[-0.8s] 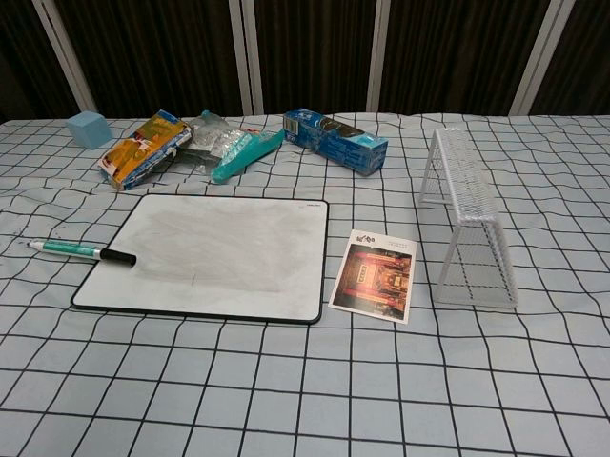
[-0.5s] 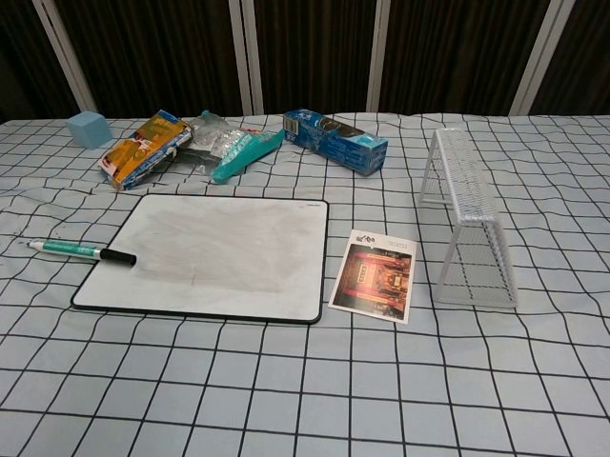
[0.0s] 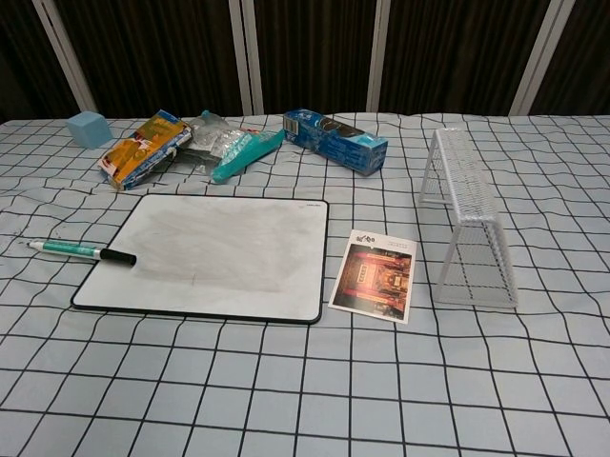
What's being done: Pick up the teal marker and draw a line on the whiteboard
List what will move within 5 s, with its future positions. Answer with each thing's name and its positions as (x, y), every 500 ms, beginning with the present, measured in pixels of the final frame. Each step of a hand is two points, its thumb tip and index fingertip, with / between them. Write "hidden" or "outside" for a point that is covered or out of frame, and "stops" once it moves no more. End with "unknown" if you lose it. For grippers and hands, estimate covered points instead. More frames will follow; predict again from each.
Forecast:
teal marker with black cap: (83, 251) (83, 251) (83, 251) (83, 251) (85, 248) (131, 157) (188, 125) (225, 151) (241, 169) (250, 180) (253, 192)
robot hand with orange thumb: outside outside (69, 255)/(80, 230) (95, 260)/(102, 242) (99, 257)/(104, 243) (141, 156)/(147, 136) (195, 119)/(190, 98) (230, 145)/(223, 126) (246, 163)/(241, 146) (256, 175)/(251, 158) (260, 187)/(256, 170)

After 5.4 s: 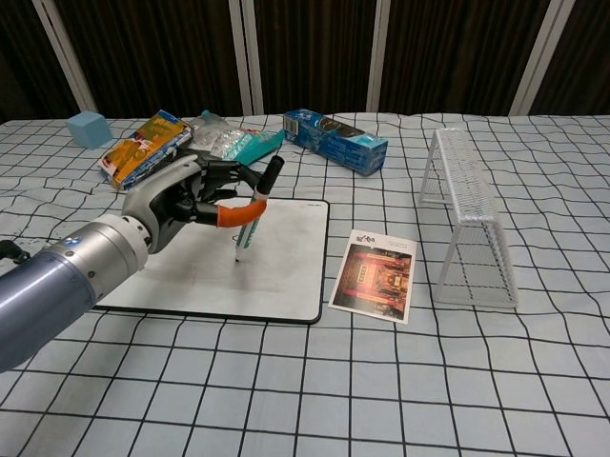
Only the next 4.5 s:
teal marker with black cap: (256, 208) (250, 183) (246, 174) (254, 183) (238, 188) (192, 168) (154, 143) (124, 176) (99, 233) (108, 249)
robot hand with orange thumb: (264, 203)/(261, 185) (255, 178)/(249, 157) (251, 169)/(246, 149) (261, 178)/(256, 160) (247, 184)/(246, 166) (201, 163)/(198, 145) (165, 136)/(163, 114) (136, 175)/(138, 155) (100, 239)/(109, 208) (67, 248)/(101, 156)

